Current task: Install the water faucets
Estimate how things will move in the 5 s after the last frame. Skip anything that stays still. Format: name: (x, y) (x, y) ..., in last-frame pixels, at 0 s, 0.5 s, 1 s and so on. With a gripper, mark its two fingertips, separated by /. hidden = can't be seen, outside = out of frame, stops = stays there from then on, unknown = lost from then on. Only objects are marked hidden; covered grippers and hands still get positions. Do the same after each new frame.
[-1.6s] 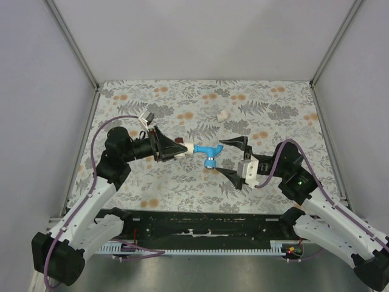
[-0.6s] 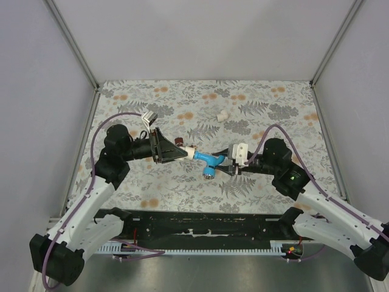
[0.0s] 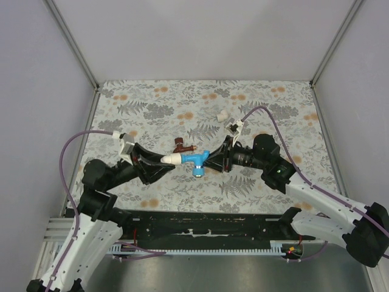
blue plastic faucet: (197, 162) (199, 158) (201, 154) (201, 151) (200, 150) (200, 153) (200, 149) (200, 147) (202, 142) stops
white pipe elbow fitting: (171, 159) (174, 155) (177, 150) (178, 147) (177, 146) (176, 155) (178, 156) (182, 152) (181, 148) stops
robot's left gripper: (172, 158)/(175, 164) (173, 154)/(176, 155) (177, 153)/(179, 151) (178, 150)/(180, 147) (177, 148)/(179, 146) (177, 156)/(180, 161) (176, 158)/(178, 164) (180, 156)/(184, 156) (179, 147)/(180, 146) (178, 151)/(178, 153) (178, 153)/(177, 154)
robot's right gripper: (201, 162)/(203, 159) (209, 165)/(218, 142) (209, 166)/(215, 141) (203, 163)/(207, 140) (199, 160)/(202, 142) (200, 160)/(203, 149) (202, 152)/(204, 144) (209, 144)/(220, 135) (212, 150)/(220, 136) (211, 149)/(212, 128) (202, 151)/(201, 137)

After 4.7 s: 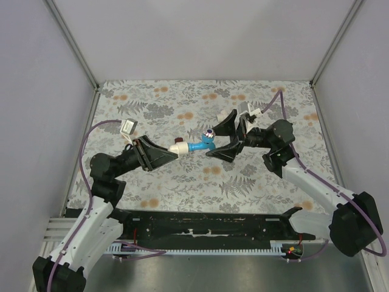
blue plastic faucet: (204, 142) (202, 143) (201, 144) (199, 145) (198, 149) (196, 151) (199, 146) (202, 142) (203, 142) (204, 144) (202, 147)
white pipe elbow fitting: (179, 148) (178, 150) (177, 152) (176, 154) (174, 157) (172, 159) (176, 154) (179, 151) stops
robot's left gripper: (178, 153)/(177, 154) (178, 157)/(178, 159) (176, 156)/(177, 163) (178, 151)/(180, 159) (180, 156)/(181, 161) (173, 158)/(176, 164) (181, 156)/(182, 156) (184, 155)/(183, 153) (184, 154)/(183, 151) (186, 156)/(186, 152) (184, 158)/(185, 159)
robot's right gripper: (207, 152)/(206, 133) (201, 144)/(201, 143) (200, 148)/(199, 146) (199, 148)/(199, 145) (199, 150)/(199, 148) (207, 154)/(213, 141) (213, 166)/(215, 139) (208, 162)/(209, 134) (203, 159)/(204, 132) (201, 147)/(201, 139) (200, 148)/(201, 142)

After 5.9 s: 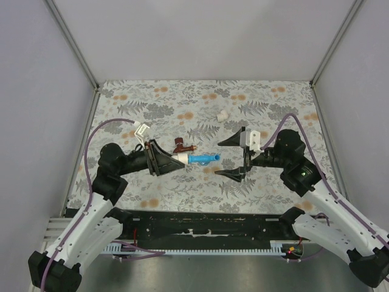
blue plastic faucet: (204, 159) (205, 155) (204, 153) (201, 151) (198, 141) (190, 141) (200, 148) (207, 152) (208, 153) (209, 156) (206, 164)
white pipe elbow fitting: (180, 159) (180, 154) (178, 153) (175, 152) (174, 147) (170, 149) (177, 151) (183, 151) stops
robot's left gripper: (183, 162)/(184, 164) (184, 158)/(184, 160) (182, 153)/(184, 159) (174, 152)/(177, 160) (177, 145)/(180, 151) (171, 149)/(176, 152) (182, 152)/(185, 153) (186, 155)/(187, 155) stops
robot's right gripper: (216, 171)/(218, 145) (205, 162)/(206, 142) (202, 155)/(203, 151) (202, 155)/(205, 149) (203, 158)/(205, 151) (203, 160)/(204, 151) (218, 162)/(224, 136) (219, 161)/(223, 135) (212, 160)/(215, 134) (211, 162)/(213, 137) (210, 165)/(210, 160)

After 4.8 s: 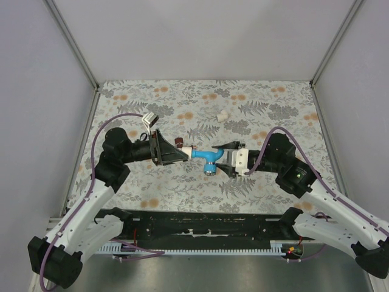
blue plastic faucet: (209, 159) (202, 169) (201, 168) (199, 168) (198, 167) (198, 170) (198, 172) (206, 169) (239, 156) (253, 162) (258, 165)
white pipe elbow fitting: (184, 153) (184, 153) (182, 153) (181, 153) (179, 153) (179, 155) (178, 157) (188, 153) (232, 136) (247, 144) (253, 148)
robot's left gripper: (187, 157)/(188, 156) (186, 156)/(187, 156) (182, 153)/(183, 156) (183, 157)/(184, 159) (181, 154)/(183, 155) (180, 154)/(182, 156) (180, 158)/(181, 164) (173, 148)/(179, 161) (128, 142)/(147, 144) (110, 146)/(130, 144) (99, 150)/(120, 147)
robot's right gripper: (210, 163)/(211, 148) (207, 173)/(208, 166) (203, 173)/(209, 159) (207, 164)/(212, 140) (193, 167)/(196, 151) (187, 163)/(188, 158) (186, 169)/(186, 166) (197, 161)/(198, 158) (236, 149)/(239, 148) (247, 154)/(254, 157) (271, 134)/(290, 140)

